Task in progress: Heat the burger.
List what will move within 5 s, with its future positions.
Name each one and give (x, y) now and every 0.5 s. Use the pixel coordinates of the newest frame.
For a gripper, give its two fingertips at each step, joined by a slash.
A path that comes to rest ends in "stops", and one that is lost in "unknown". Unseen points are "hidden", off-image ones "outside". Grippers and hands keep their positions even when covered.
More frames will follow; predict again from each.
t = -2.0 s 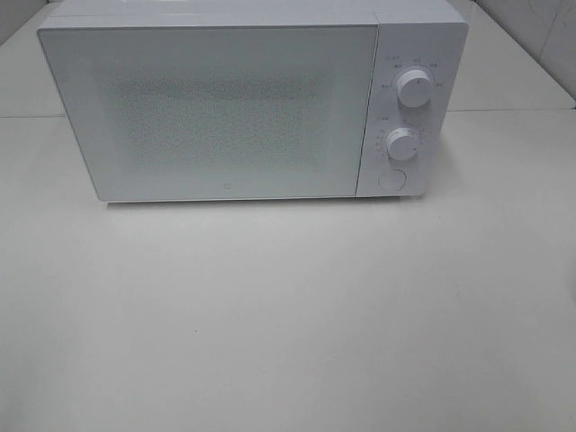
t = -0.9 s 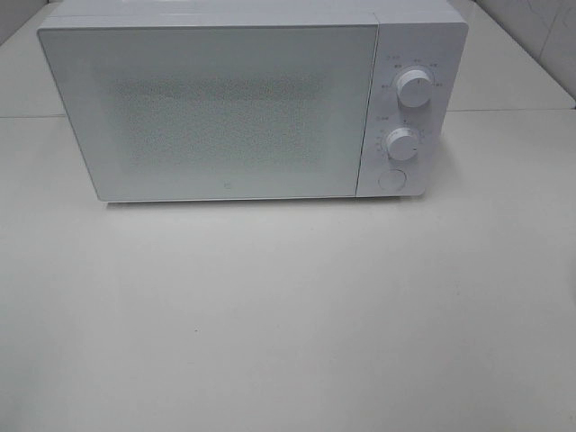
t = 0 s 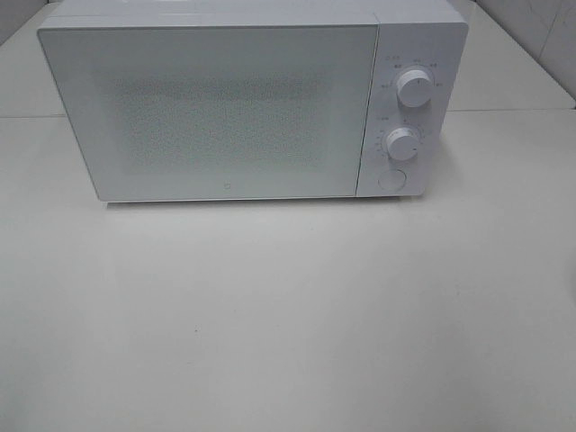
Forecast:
black robot gripper: outside outside outside outside (459, 194)/(455, 201) (407, 188)/(404, 194) (384, 177)/(383, 184) (383, 189)/(383, 195) (392, 180)/(391, 186) (393, 176)/(392, 182) (388, 176)/(388, 182)

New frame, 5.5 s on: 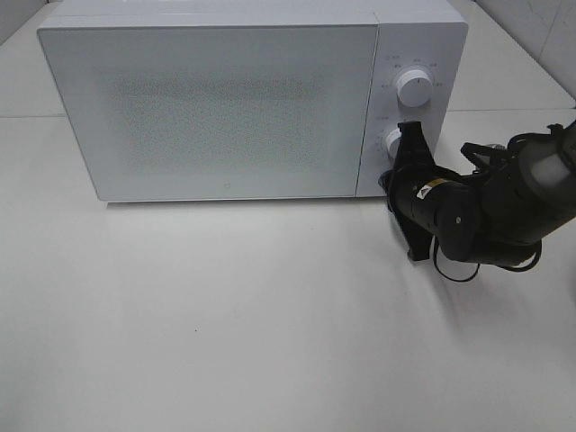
white microwave door: (219, 113) (206, 149) (161, 191) (141, 207) (129, 216) stops
black robot gripper: (384, 175)/(383, 182) (384, 174)/(383, 180) (384, 173)/(383, 179) (386, 173)/(385, 179) (387, 173)/(386, 179) (395, 180)/(395, 186) (411, 193)/(412, 199) (407, 239)/(421, 245) (396, 272)/(450, 270) (392, 267)/(484, 258) outside

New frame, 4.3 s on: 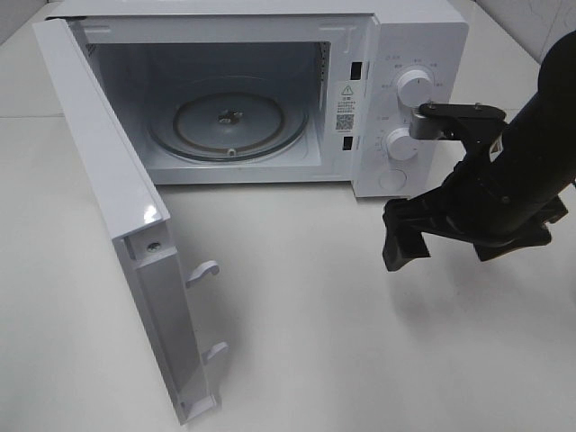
black robot gripper: (392, 267)/(484, 258) outside outside outside outside outside outside outside outside outside (508, 241)/(500, 279)

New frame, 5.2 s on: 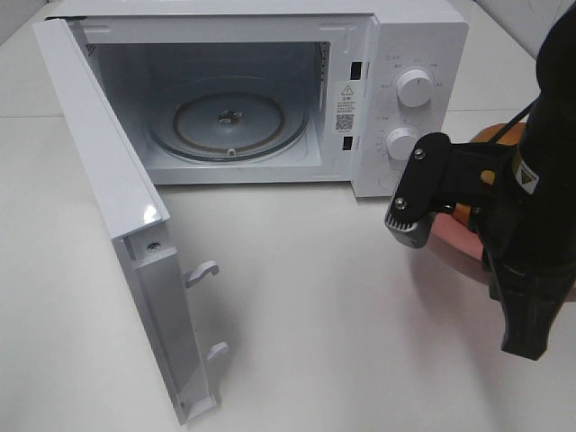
pink plate: (515, 229) (463, 212) (430, 206) (368, 195) (311, 183) (267, 169) (239, 152) (223, 139) (208, 127) (199, 121) (209, 117)
burger: (507, 185) (451, 172) (415, 164) (351, 151) (295, 142) (253, 133) (227, 117) (212, 106) (199, 95) (189, 90) (197, 87)
black robot gripper: (508, 241)/(500, 279) (480, 234)/(474, 273) (456, 225)/(452, 262) (408, 210)/(409, 243) (350, 196)/(353, 227) (303, 181)/(307, 210) (273, 162)/(277, 189) (252, 147)/(256, 173) (232, 133)/(236, 159) (219, 130)/(222, 153) (221, 123)/(225, 147)

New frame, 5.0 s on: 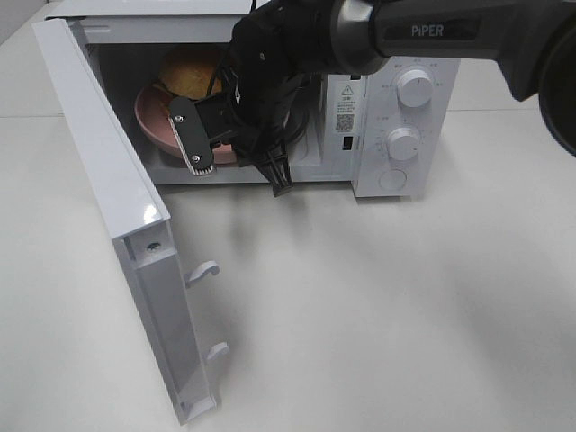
pink plate: (209, 117) (218, 112) stops
burger: (197, 87) (205, 85) stops
black robot gripper: (221, 123)/(225, 147) (228, 119)/(231, 141) (227, 119)/(230, 141) (227, 119)/(230, 141) (225, 112)/(231, 144) (231, 105)/(240, 151) (238, 103)/(247, 158) (240, 95)/(251, 156) (249, 97)/(264, 164) (272, 101)/(291, 178) (303, 95)/(323, 189)

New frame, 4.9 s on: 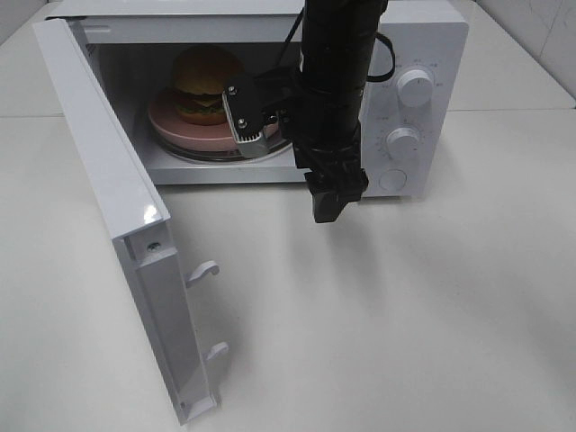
black robot gripper: (293, 100)/(314, 188) (342, 77)/(359, 193) (452, 31)/(449, 171) outside outside outside outside outside outside outside outside

